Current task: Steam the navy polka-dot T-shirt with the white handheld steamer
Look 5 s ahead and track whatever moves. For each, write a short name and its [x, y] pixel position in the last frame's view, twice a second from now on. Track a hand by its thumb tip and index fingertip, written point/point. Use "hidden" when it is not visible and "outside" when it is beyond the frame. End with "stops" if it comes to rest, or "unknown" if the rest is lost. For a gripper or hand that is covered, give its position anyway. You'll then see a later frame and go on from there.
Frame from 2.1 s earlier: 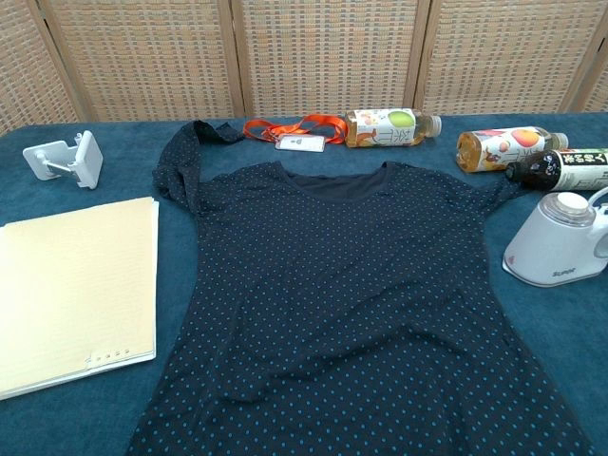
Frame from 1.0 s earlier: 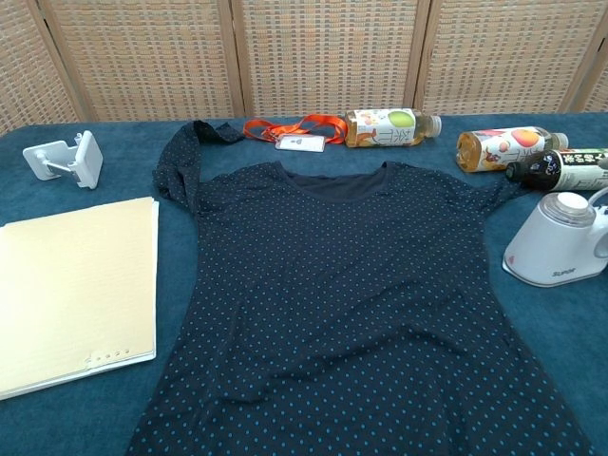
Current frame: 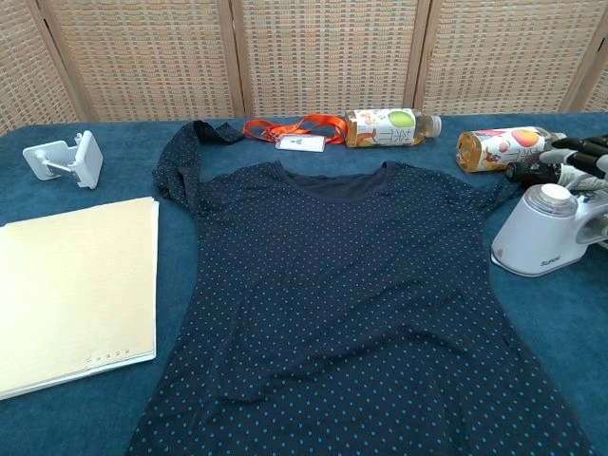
white handheld steamer: [556, 228] [554, 220] [538, 216] [535, 215] [533, 189] [527, 147] [372, 206] [309, 265] [331, 266] [408, 241] [450, 227]
five-fingered robot hand: [602, 232]/[540, 158] [600, 225]/[533, 157] [582, 221]/[518, 169] [574, 214]/[526, 174] [568, 183]/[533, 154] [562, 143]/[535, 113] [404, 197]/[373, 168] [342, 247]/[312, 219] [365, 250]/[333, 225] [439, 225]/[406, 201] [481, 217]/[449, 192]

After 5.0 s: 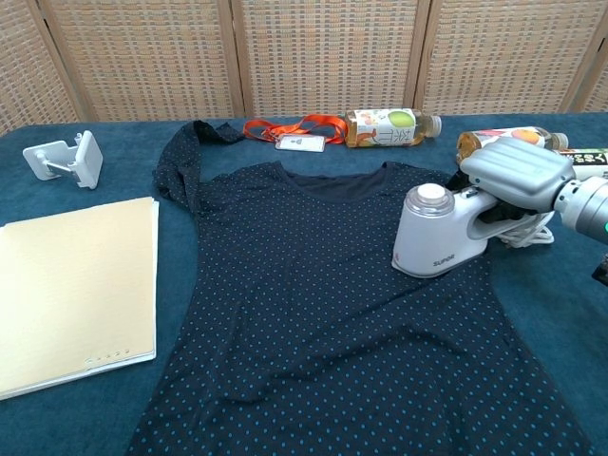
white handheld steamer: [450, 227] [389, 251] [355, 274] [425, 248] [486, 226] [462, 258] [433, 307] [465, 294] [503, 269] [483, 295] [434, 344]
five-fingered robot hand: [481, 217]/[449, 192] [423, 238]/[392, 211] [393, 257]/[357, 230] [459, 233]/[425, 206] [517, 214]/[484, 188] [496, 242]/[458, 215] [474, 282]/[427, 253] [505, 270]/[458, 243] [541, 249]/[496, 222] [523, 270]/[475, 242] [477, 309]/[422, 282]

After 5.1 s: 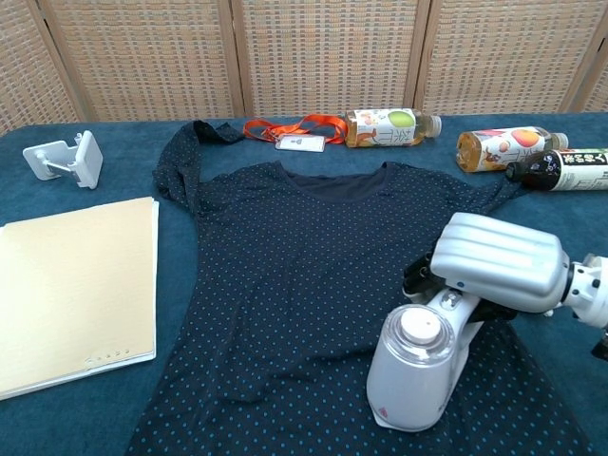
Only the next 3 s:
white handheld steamer: [424, 353] [503, 298] [548, 236] [573, 156] [581, 183] [591, 194] [591, 194]
five-fingered robot hand: [468, 317]/[411, 290] [544, 273]/[494, 244] [586, 218]/[542, 188] [606, 145]/[583, 120] [606, 177]/[592, 150] [606, 187]/[587, 135] [606, 187]/[595, 123]

